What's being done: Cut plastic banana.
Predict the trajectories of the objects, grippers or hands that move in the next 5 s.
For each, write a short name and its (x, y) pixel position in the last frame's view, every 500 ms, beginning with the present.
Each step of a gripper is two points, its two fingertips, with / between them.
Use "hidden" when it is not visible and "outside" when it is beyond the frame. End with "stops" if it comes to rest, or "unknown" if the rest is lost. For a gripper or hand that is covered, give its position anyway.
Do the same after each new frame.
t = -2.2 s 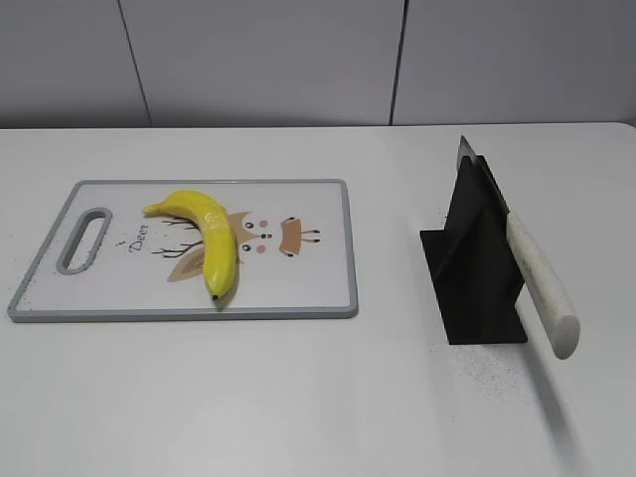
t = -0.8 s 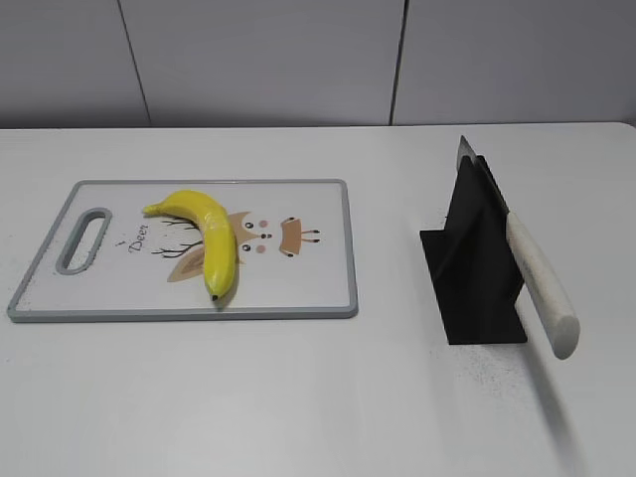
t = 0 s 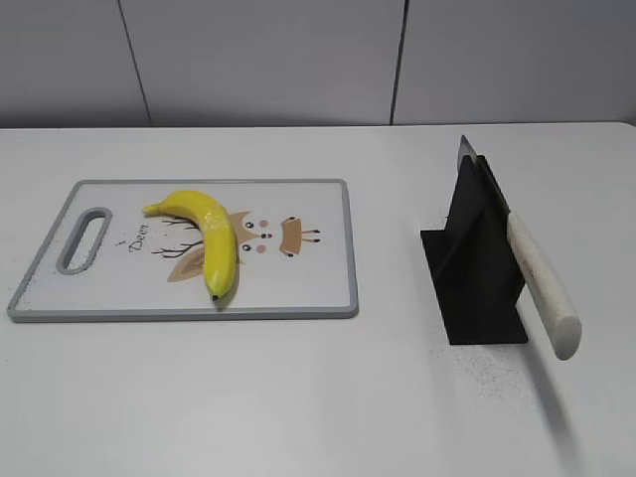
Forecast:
knife with white handle: (517, 243) (517, 243) (517, 244) (529, 196) (523, 113) (454, 34) (351, 46) (273, 106) (246, 129) (248, 151) (253, 183)
robot's left gripper: outside outside outside outside outside outside outside (97, 69)/(93, 119) (141, 126)/(134, 166) (139, 149)/(139, 150) (178, 231)/(178, 232)
robot's right gripper: outside (524, 285)/(582, 277) (513, 312)/(538, 310) (537, 270)/(560, 270) (552, 132)/(573, 129) (493, 57)/(506, 47) (395, 77)/(399, 65) (349, 129)/(349, 118) (320, 142)/(319, 131) (321, 143)/(320, 132) (332, 227)/(332, 218)

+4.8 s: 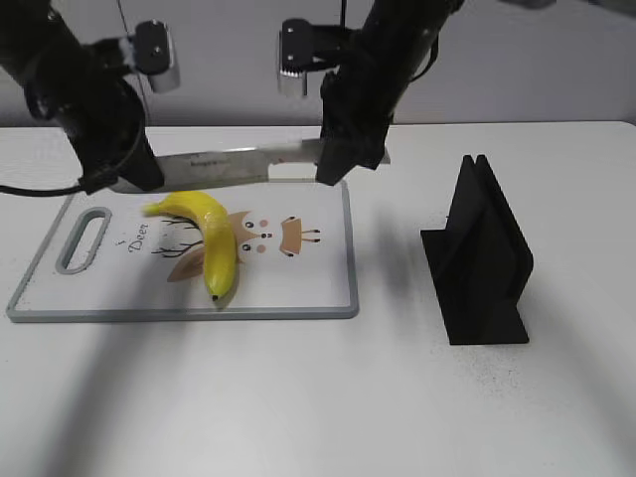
knife with white handle: (248, 166) (260, 209) (256, 197) (251, 175) (257, 138) (307, 113) (382, 105) (456, 101) (528, 171) (592, 210) (615, 248)
robot's left gripper: (157, 186)/(157, 187) (181, 235)/(181, 237) (172, 212)/(172, 213) (161, 170)/(160, 182) (127, 47)/(163, 92) outside outside outside outside stops
robot's right gripper: (325, 182)/(325, 172) (336, 236)/(336, 226) (334, 211)/(334, 201) (325, 179)/(325, 169) (325, 160)/(326, 151) (328, 88)/(338, 82) (377, 47)/(393, 44) (483, 135)/(501, 130) (567, 218)/(589, 214) outside outside

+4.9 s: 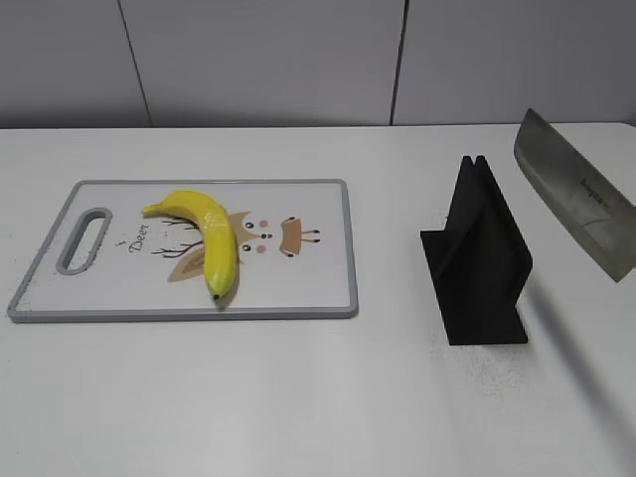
knife with white handle: (630, 250) (567, 241) (547, 236) (554, 234) (536, 248) (526, 257) stops
robot's right gripper: outside (596, 301)/(619, 302) (558, 286)/(579, 287) (564, 282)/(586, 284) (543, 291)/(564, 292) (501, 254)/(573, 257) (543, 159)/(615, 125) outside outside stops

